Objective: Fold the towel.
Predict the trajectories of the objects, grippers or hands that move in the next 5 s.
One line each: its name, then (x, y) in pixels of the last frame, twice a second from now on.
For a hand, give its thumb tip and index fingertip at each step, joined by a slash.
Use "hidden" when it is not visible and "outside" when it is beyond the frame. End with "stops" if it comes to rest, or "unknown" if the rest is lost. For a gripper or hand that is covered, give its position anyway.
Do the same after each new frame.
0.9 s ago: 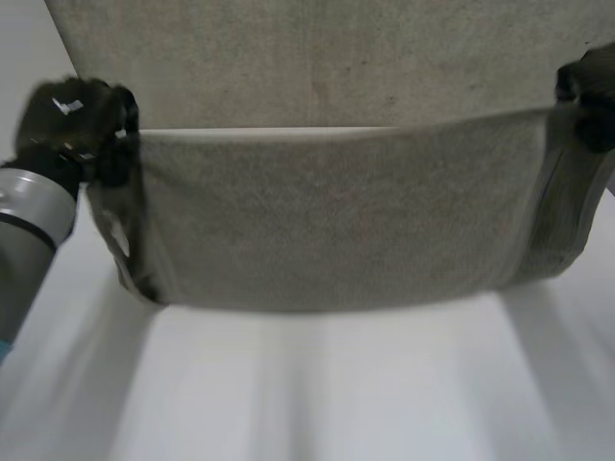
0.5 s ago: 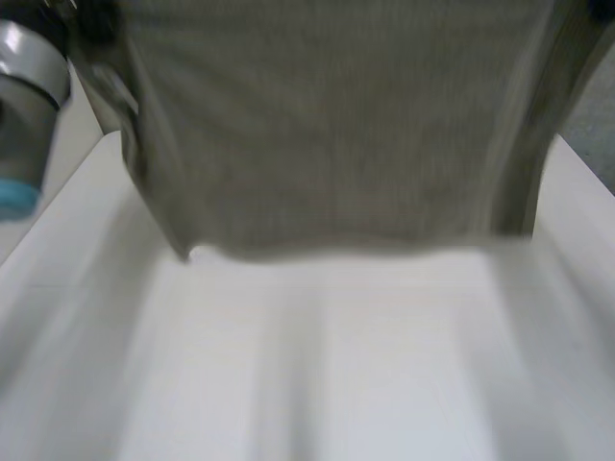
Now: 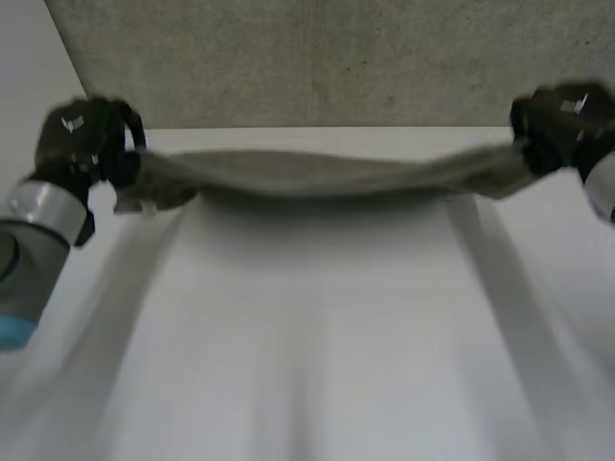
gray towel: (322, 177) (333, 217) (340, 249) (337, 247) (334, 246) (332, 245) (433, 252) (363, 259) stops
left robot hand: (127, 180)/(141, 154) (140, 211)/(157, 183) (152, 236)/(171, 203) (165, 242)/(178, 186) (178, 248)/(186, 169) (183, 260)/(185, 176) (182, 259)/(184, 175) (179, 261)/(178, 176) (193, 270)/(198, 184) (208, 273)/(217, 184) (224, 268)/(236, 174)
right robot hand: (536, 168)/(519, 139) (535, 196)/(514, 167) (531, 222)/(507, 189) (519, 237)/(494, 187) (507, 252)/(482, 186) (497, 281)/(485, 243) outside (323, 258)/(302, 228) (418, 278)/(397, 246) (475, 293)/(454, 259) (472, 299)/(452, 266)

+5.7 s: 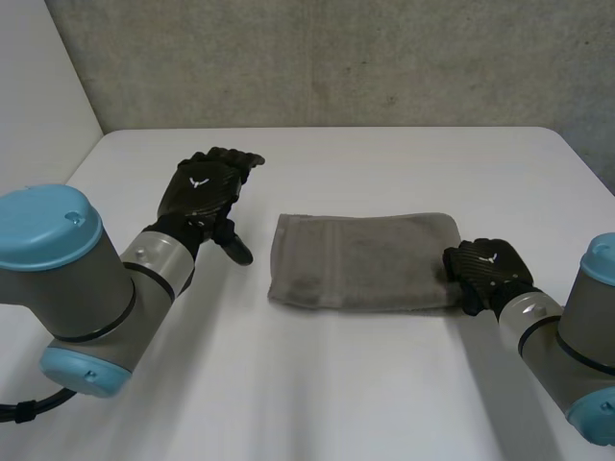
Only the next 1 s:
gray towel: (364, 262) (372, 269) (344, 273)
left robot hand: (248, 260)/(262, 160) (242, 239)/(256, 136) (265, 223)/(278, 117)
right robot hand: (468, 308)/(450, 276) (463, 252)/(443, 210) (381, 276)/(341, 190)

